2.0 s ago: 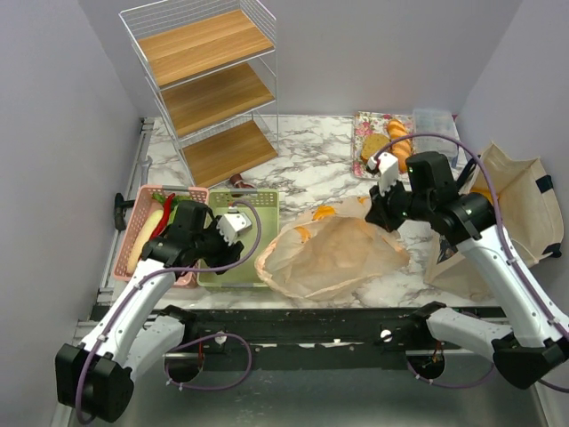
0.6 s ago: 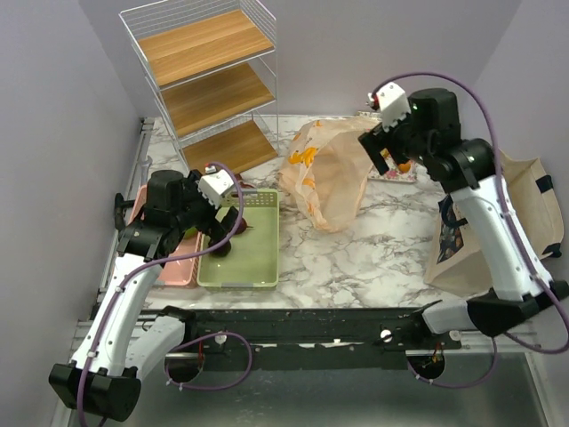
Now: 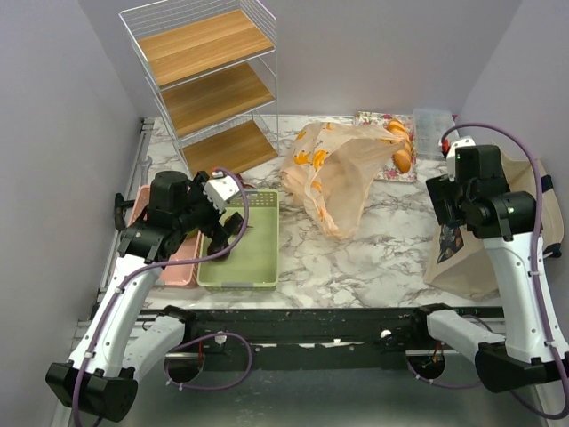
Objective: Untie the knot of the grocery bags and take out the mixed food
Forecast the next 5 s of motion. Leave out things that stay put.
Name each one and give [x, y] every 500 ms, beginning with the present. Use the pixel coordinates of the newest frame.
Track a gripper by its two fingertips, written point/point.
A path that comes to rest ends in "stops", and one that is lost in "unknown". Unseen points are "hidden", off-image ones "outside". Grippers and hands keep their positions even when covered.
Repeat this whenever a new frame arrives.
banana-print plastic bag: [338, 174] [338, 174] [338, 174] [325, 172] [322, 171] stops
beige canvas tote bag: [496, 222] [493, 224] [441, 235] [378, 242] [373, 233] [373, 233] [370, 233] [390, 243] [395, 248] [392, 250] [388, 252]
orange snack bag: hidden hidden [405, 218] [372, 222] [365, 223] [368, 224] [361, 222] [366, 223] stops
teal candy bag: hidden hidden hidden hidden [360, 242] [363, 243] [364, 244] [400, 240] [412, 240] [410, 242] [408, 244]
robot's left gripper: [218, 198]/[240, 225] [216, 192]/[238, 221] [231, 191]/[249, 225] [246, 198]/[258, 235] [295, 198]/[294, 241] [365, 209]/[358, 243] [345, 243]/[335, 276] [363, 249]/[351, 284] [375, 248]/[365, 274] [385, 239]/[376, 256] [376, 202]/[363, 230]
robot's right gripper: [450, 210]/[492, 198] [451, 219]/[454, 218] [407, 229]/[408, 228] [346, 222]/[352, 215] [386, 176]/[421, 160] [413, 231]/[448, 217] [418, 222]/[419, 221] [411, 204]/[411, 203] [398, 214]/[398, 214] stops

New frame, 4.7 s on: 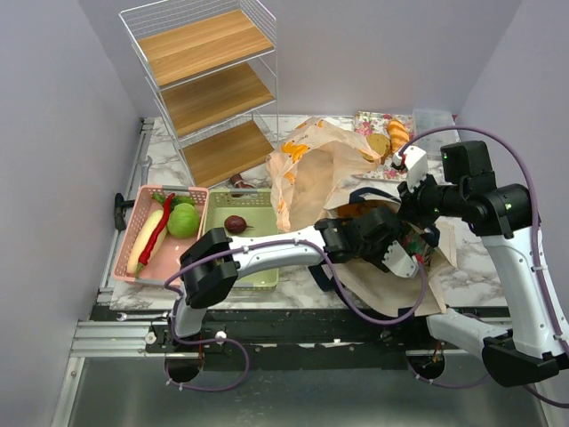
beige canvas tote bag: [391, 251] [385, 252] [381, 253] [379, 251] [379, 246] [379, 244] [379, 242] [380, 239] [380, 239] [379, 243] [379, 245]
orange snack bag: [366, 225] [368, 224] [373, 228] [359, 195] [313, 98] [258, 39] [233, 16] [237, 22] stops
robot's left gripper: [387, 217]/[376, 241] [372, 208]/[358, 234] [359, 237]/[358, 239] [369, 244]/[368, 246] [315, 125]/[317, 128] outside [215, 2]/[217, 1] [210, 7]/outside outside [280, 101]/[297, 148] [371, 251]/[364, 266]

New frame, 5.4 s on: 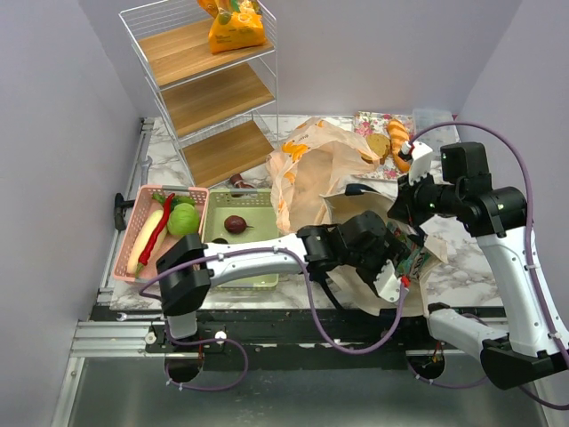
beige canvas tote bag: [379, 249] [380, 251] [380, 250] [377, 252] [378, 246] [377, 245] [377, 244] [377, 242] [377, 242] [380, 246] [403, 242]
teal candy bag: [405, 252] [409, 254] [406, 252] [393, 258] [389, 255] [326, 79] [210, 19] [171, 19] [174, 37] stops
robot's left gripper: [405, 249]/[389, 272] [411, 248]/[392, 273] [399, 253]/[391, 265] [381, 264]/[381, 265] [377, 266]/[377, 267] [311, 83]/[312, 84] outside [163, 16]/[164, 15] [150, 16]/[179, 12] [185, 27]/[230, 52] [274, 125]/[297, 148]
robot's right gripper: [389, 213]/[390, 212] [388, 215]/[389, 214] [392, 211]/[392, 211] [392, 216]/[392, 215] [394, 211]/[395, 211] [395, 213]/[395, 213] [395, 213]/[395, 213] [395, 214]/[395, 214] [395, 214]/[395, 214] [413, 210]/[413, 210] [442, 219]/[442, 219]

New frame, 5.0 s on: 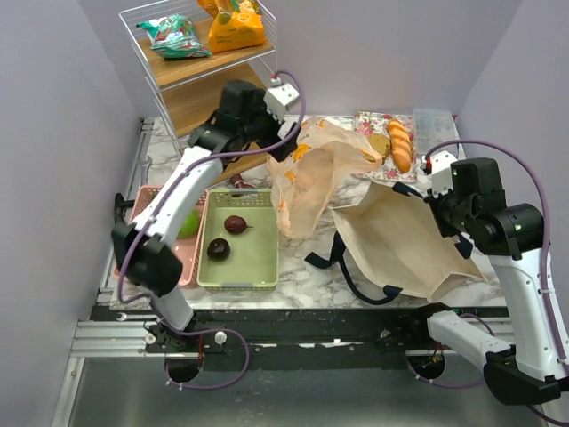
banana-print plastic bag: [318, 172] [324, 176] [323, 182] [312, 188] [301, 174] [301, 149] [315, 154] [353, 166] [375, 184] [375, 204] [374, 222]
beige canvas tote bag: [404, 242] [406, 240] [410, 237] [410, 237] [400, 244] [378, 258] [352, 262] [351, 253] [349, 247] [350, 237] [350, 228]
robot's left gripper: [274, 124]/[296, 146] [313, 184]/[329, 204] [311, 200]/[325, 213] [291, 228]/[313, 246] [308, 233]/[309, 233] [298, 165]/[298, 166] [339, 232]/[339, 233] [385, 220]/[386, 221] [351, 244]/[351, 244] [320, 252]/[319, 253] [333, 226]/[315, 264]
robot's right gripper: [441, 219]/[442, 218] [447, 218]/[447, 218] [445, 217]/[445, 217] [443, 217]/[444, 217] [431, 223]/[432, 223] [393, 213]/[393, 213] [372, 215]/[372, 215] [365, 206]/[365, 206] [366, 202]/[366, 202] [373, 198]/[373, 198] [376, 197]/[376, 197]

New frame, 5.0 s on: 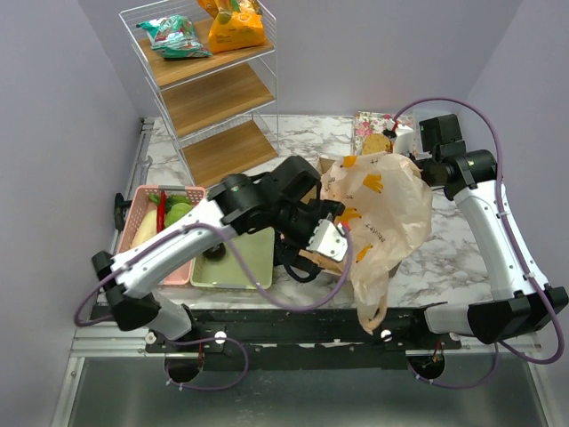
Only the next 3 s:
banana-print plastic bag: [375, 222] [364, 222] [352, 229] [346, 232] [347, 228] [351, 223] [354, 218]
robot's left gripper: [332, 227]/[314, 264] [376, 192]/[359, 241] [382, 202]/[375, 218] [331, 227]/[327, 235] [349, 160]/[341, 202] [270, 139]/[289, 169] [169, 164]/[198, 165]
robot's right gripper: [376, 197]/[376, 197] [376, 197]/[376, 197] [376, 198]/[376, 198] [377, 199]/[377, 199] [393, 200]/[394, 200] [389, 184]/[420, 175] [400, 142]/[433, 140]

